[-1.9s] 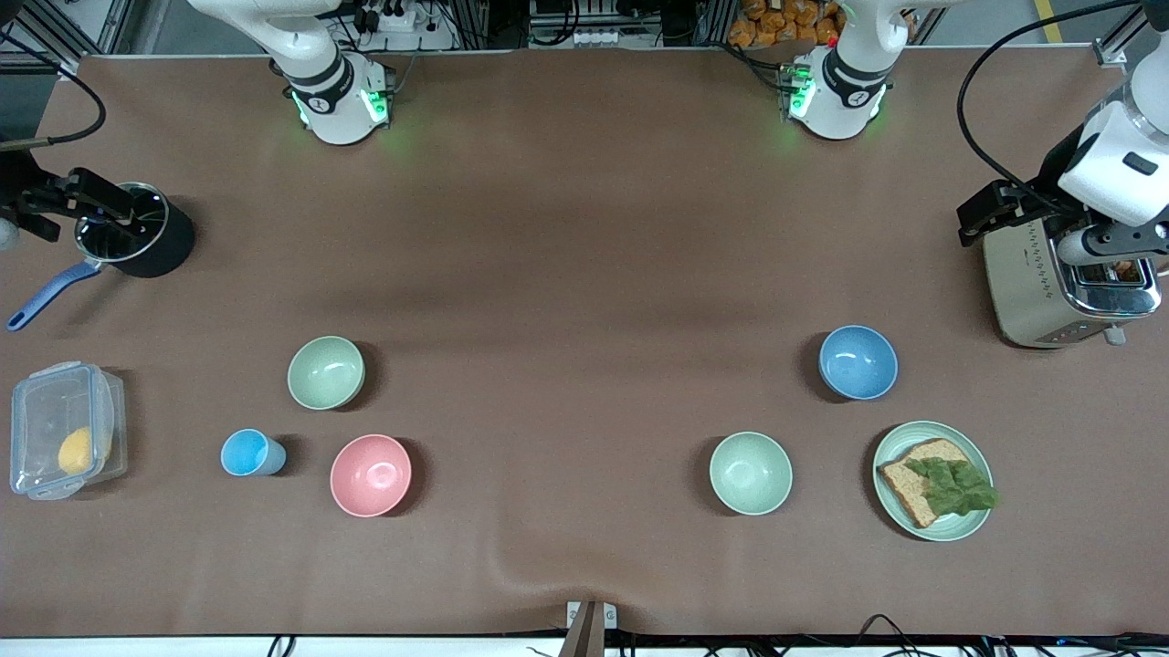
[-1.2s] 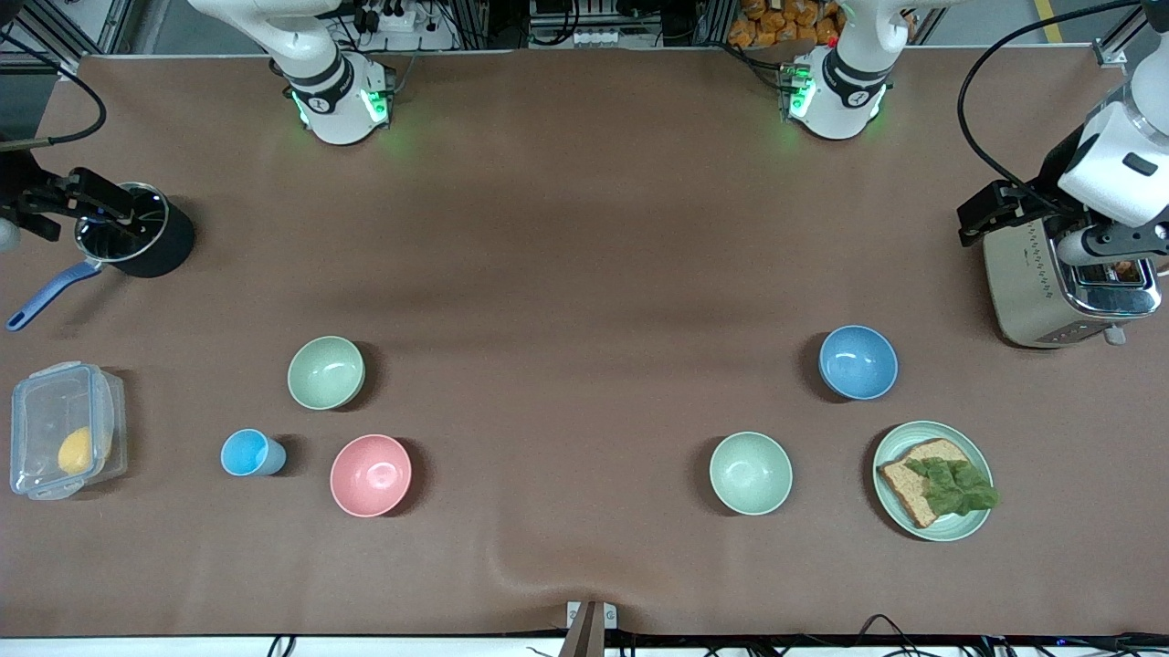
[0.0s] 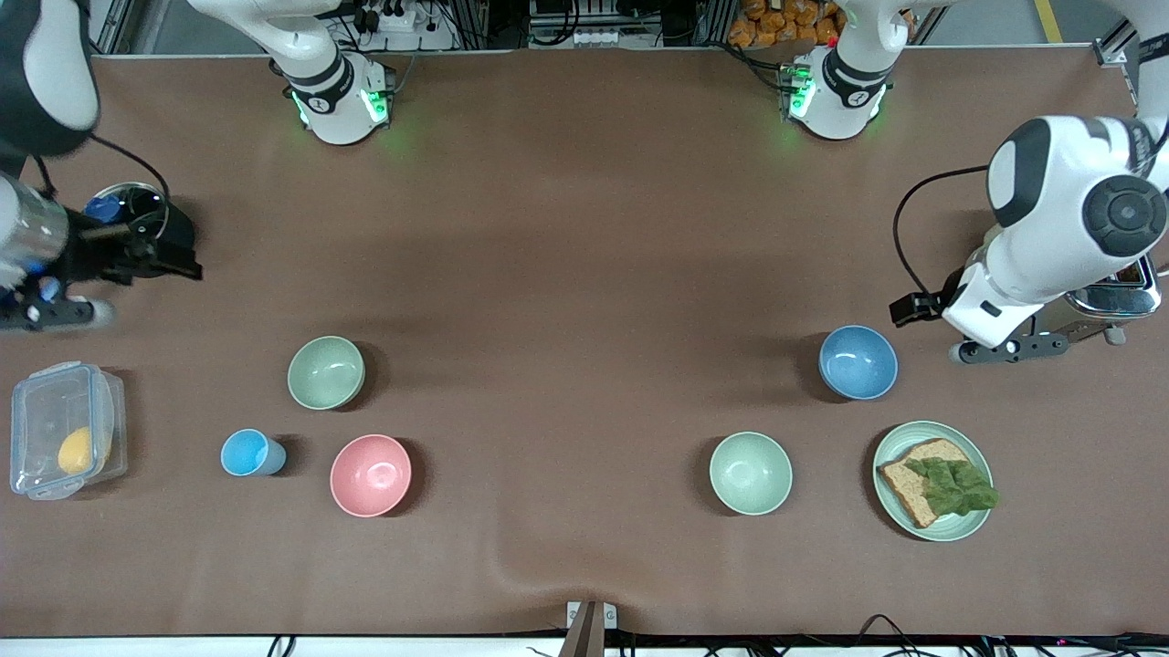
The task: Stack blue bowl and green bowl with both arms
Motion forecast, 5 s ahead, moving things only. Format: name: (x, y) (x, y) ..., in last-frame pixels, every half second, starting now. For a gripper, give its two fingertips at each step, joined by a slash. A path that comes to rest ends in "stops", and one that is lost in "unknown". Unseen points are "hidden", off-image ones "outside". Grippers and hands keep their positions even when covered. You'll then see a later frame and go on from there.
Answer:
green bowl: (325, 372) (325, 372) (325, 372) (325, 372) (329, 372) (338, 372) (372, 374) (454, 373) (538, 371) (575, 372) (588, 372)
blue bowl: (857, 363) (857, 363) (857, 363) (857, 363) (855, 363) (855, 370) (848, 376) (815, 370) (779, 363) (753, 356) (737, 353)
robot's left gripper: (900, 322)/(959, 315) (896, 364)/(946, 355) (876, 372)/(923, 364) (874, 369)/(913, 362) (883, 366)/(892, 364) (887, 367)/(890, 367) (882, 374)/(885, 374) (862, 374)/(865, 374) (815, 362)/(818, 362) (784, 352)/(787, 352) (772, 348)/(775, 347)
robot's right gripper: (133, 278)/(197, 273) (205, 344)/(259, 340) (241, 369)/(291, 366) (275, 365)/(320, 365) (302, 368)/(328, 369) (314, 370)/(317, 370) (348, 372)/(351, 372) (439, 365)/(443, 366) (525, 358)/(527, 359) (551, 358)/(553, 360) (566, 354)/(576, 359)

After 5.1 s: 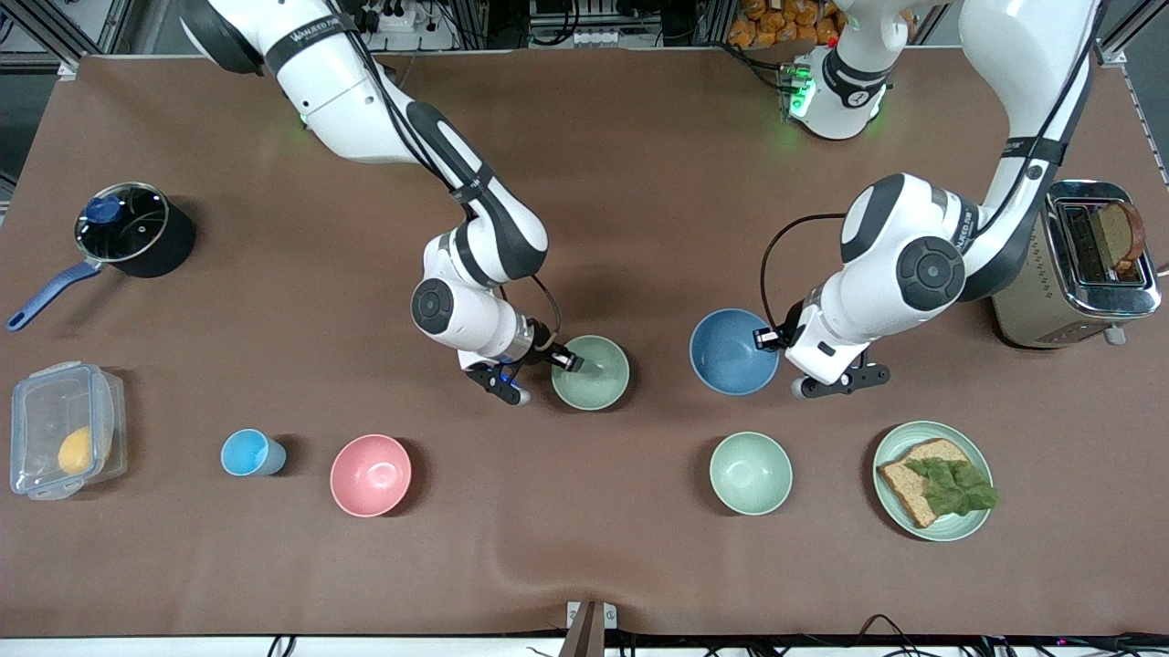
blue bowl: (734, 352) (706, 352) (659, 357) (625, 365) (605, 365) (597, 368) (590, 370) stops
robot's left gripper: (769, 347)/(772, 346) (747, 345)/(749, 344) (694, 350)/(697, 349) (653, 354)/(656, 353) (638, 355)/(640, 354) (633, 358)/(635, 358) (625, 363)/(627, 362) (614, 364)/(622, 361) (601, 380)/(643, 364) (753, 350)/(809, 324) (889, 284)/(958, 266)
robot's right gripper: (563, 353)/(580, 363) (523, 354)/(552, 387) (509, 361)/(530, 401) (532, 363)/(550, 402) (532, 367)/(547, 408) stops

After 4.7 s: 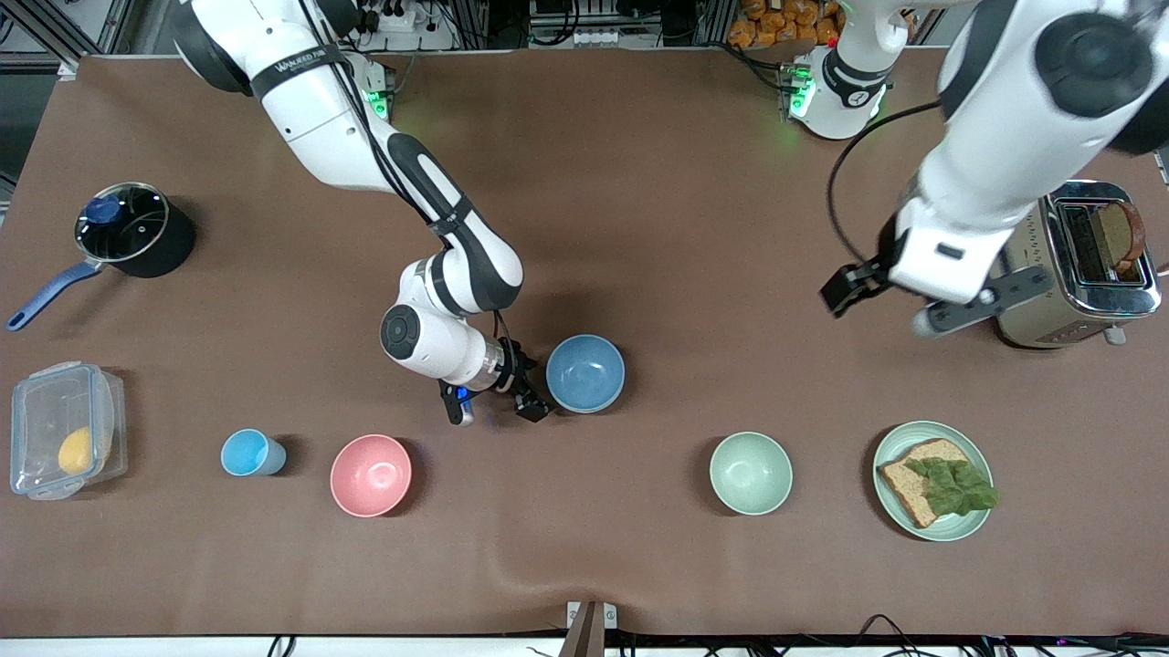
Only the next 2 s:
robot's left gripper: (839, 310)/(903, 285) (928, 266)/(1002, 256) (960, 229)/(1037, 224) (959, 220)/(1036, 214) (960, 219)/(1037, 214)
robot's right gripper: (534, 368)/(550, 408) (515, 377)/(534, 418) (401, 369)/(432, 405) (247, 339)/(297, 354) (109, 274)/(175, 275)

